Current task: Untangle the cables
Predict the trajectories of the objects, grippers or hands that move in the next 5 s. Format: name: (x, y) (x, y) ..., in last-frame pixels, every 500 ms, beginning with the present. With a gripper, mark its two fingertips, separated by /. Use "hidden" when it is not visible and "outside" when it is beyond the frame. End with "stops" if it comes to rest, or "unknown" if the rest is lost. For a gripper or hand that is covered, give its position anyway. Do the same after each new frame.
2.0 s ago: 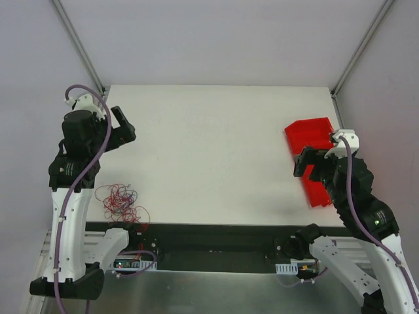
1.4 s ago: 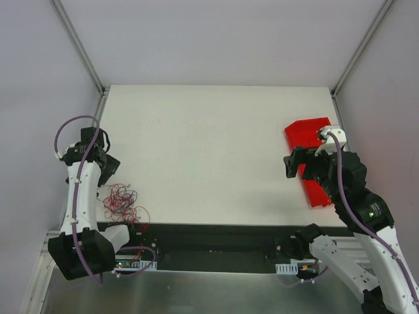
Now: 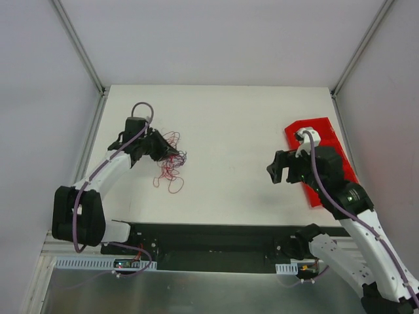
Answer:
tangle of red and purple cables: (172, 161) (186, 166) (199, 172) (200, 172) stops
white cable: (175, 155) (191, 161) (207, 166) (208, 166) (208, 166) (208, 166) (208, 164) (213, 150) (243, 82) (264, 119) (310, 156)
red cable: (172, 152) (189, 160) (205, 167) (206, 167) (206, 167) (206, 167) (206, 167) (206, 168) (209, 171) stops
red cable: (169, 175) (176, 178) (184, 182) stops
robot's left gripper: (178, 152)/(179, 152) (196, 162)/(210, 154) (184, 174)/(192, 172) (193, 168)/(200, 166) (193, 165)/(207, 161) (190, 165)/(205, 162) (188, 163)/(205, 159) (197, 156)/(214, 152) (193, 159)/(209, 155) (191, 159)/(208, 155) (196, 145)/(210, 147)
robot's right gripper: (268, 166)/(290, 162) (241, 183)/(260, 177) (222, 181)/(233, 178) (209, 161)/(216, 160) (208, 144)/(216, 142) (204, 144)/(209, 142) (207, 146)/(207, 146) (213, 139)/(213, 139) (259, 62)/(259, 62) (271, 97)/(271, 97) (314, 116)/(314, 116)

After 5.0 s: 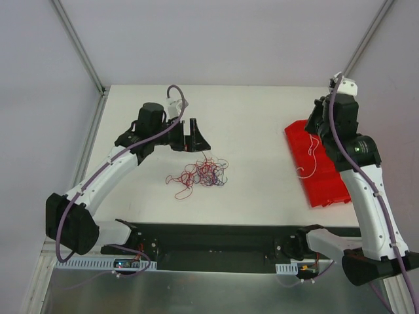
white cable: (310, 157) (317, 164) (326, 175) (334, 187) (330, 192) (329, 193) (329, 191) (329, 188) (329, 189) (331, 183) (330, 181)
robot's left gripper: (196, 145)/(210, 147) (200, 152)/(214, 156) (203, 155)/(217, 161) (202, 153)/(216, 159) (202, 157)/(216, 162) (203, 158)/(218, 162) (203, 159)/(218, 163) (199, 158)/(215, 162) (195, 155)/(213, 160) (195, 159)/(212, 164) (195, 161)/(212, 164)
robot's right gripper: (312, 117)/(312, 117) (355, 127)/(355, 127) (352, 154)/(352, 154) (340, 167)/(344, 171) (336, 167)/(343, 175) (330, 184)/(330, 184) (325, 182)/(327, 185) (331, 166)/(343, 179) (316, 155)/(334, 168) (329, 156)/(343, 168) (326, 152)/(334, 159)

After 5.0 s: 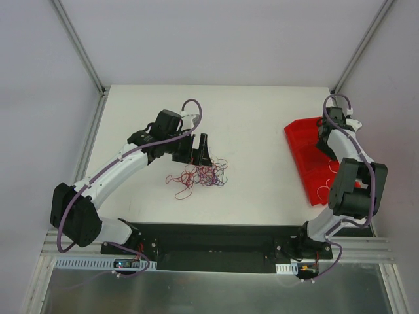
white cable: (330, 181) (330, 181) (328, 179) (329, 190) (328, 189) (330, 186) (331, 183) stops
robot's left gripper: (195, 161)/(212, 164) (195, 161)/(212, 165) (196, 162)/(213, 166) (196, 163)/(213, 166) (195, 166)/(212, 169) (195, 166)/(212, 169) (195, 166)/(212, 169) (195, 166)/(212, 169) (188, 165)/(206, 166) (181, 173)/(195, 172) (179, 171)/(196, 169)
robot's right gripper: (326, 152)/(334, 159) (325, 153)/(333, 159) (329, 158)/(329, 158) (332, 178)/(332, 178) (327, 182)/(328, 184) (328, 177)/(334, 184) (329, 170)/(341, 182) (327, 167)/(342, 181) (247, 140)/(261, 140) (207, 163)/(214, 161) (208, 171)/(208, 171)

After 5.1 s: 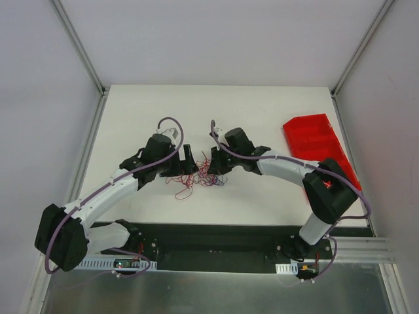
tangle of red and purple cables: (202, 175) (200, 176) (196, 179) (193, 182) stops
red cable: (209, 171) (209, 160) (228, 137) (262, 117) (280, 116) (295, 122) (305, 97) (304, 85) (325, 84) (351, 82) (357, 84)
red cable: (184, 182) (183, 183) (181, 188) (179, 193) stops
robot's left gripper: (179, 171)/(198, 169) (190, 169)/(209, 167) (185, 170)/(203, 166) (177, 172)/(196, 169) (172, 173)/(191, 169) (175, 167)/(193, 163) (173, 160)/(192, 159) (173, 160)/(192, 159) (173, 160)/(192, 159) (174, 159)/(193, 158) (174, 157)/(193, 156)
robot's right gripper: (208, 172)/(208, 172) (205, 164)/(205, 164) (248, 96)/(248, 96) (274, 90)/(274, 90) (356, 70)/(356, 70) (301, 69)/(301, 69) (338, 39)/(338, 39) (344, 28)/(344, 28) (376, 32)/(376, 32) (402, 22)/(402, 22) (413, 14)/(413, 14)

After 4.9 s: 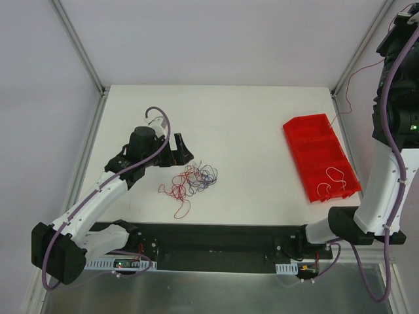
red cable: (359, 78) (349, 108) (338, 134) (326, 147) (319, 152) stops
red cable: (178, 194) (178, 194) (178, 194) (178, 194) (178, 194) (178, 194) (178, 194) (178, 194) (178, 194) (178, 194) (185, 186)
robot's left gripper: (174, 157)/(193, 156) (175, 157)/(194, 156) (181, 161)/(198, 162) (190, 151)/(204, 157) (188, 153)/(203, 160) (185, 152)/(200, 158) (184, 152)/(199, 157) (179, 151)/(195, 154) (176, 166)/(190, 164) (168, 181)/(183, 177) (169, 185)/(183, 181)
robot's right gripper: (411, 15)/(411, 15) (402, 39)/(402, 39) (366, 108)/(366, 108) (333, 127)/(333, 127) (328, 136)/(328, 136) (319, 152)/(319, 152) (317, 147)/(325, 153) (320, 139)/(335, 147) (222, 146)/(232, 145) (191, 199)/(200, 193) (183, 207)/(189, 203)

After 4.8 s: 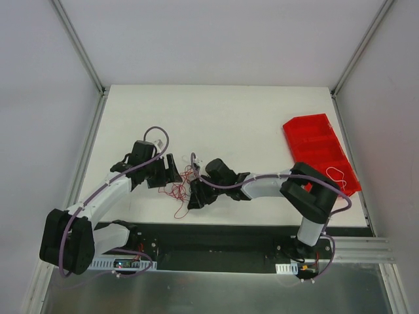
tangle of red and purple cables: (191, 183) (194, 178) (198, 174) (197, 173) (193, 175) (191, 175) (191, 175) (189, 176) (183, 177) (179, 178) (178, 181)
red cable: (178, 194) (199, 170) (219, 147) (227, 141) (225, 149) (215, 164) (213, 161) (220, 146) (233, 129) (254, 115) (311, 126)
robot's left gripper: (168, 183)/(182, 180) (173, 190)/(189, 187) (181, 182)/(191, 180) (180, 180)/(189, 178) (170, 174)/(188, 170) (189, 135)/(201, 148) (208, 138)/(218, 148) (199, 166)/(211, 168) (183, 166)/(196, 166) (189, 154)/(206, 158) (185, 149)/(201, 158)
robot's right gripper: (188, 207)/(195, 203) (192, 203)/(192, 203) (233, 126)/(233, 126) (304, 72)/(304, 72) (271, 88)/(271, 88) (228, 131)/(228, 131) (221, 135)/(221, 135) (238, 85)/(238, 85) (270, 70)/(270, 70) (287, 85)/(287, 85) (328, 93)/(328, 93)

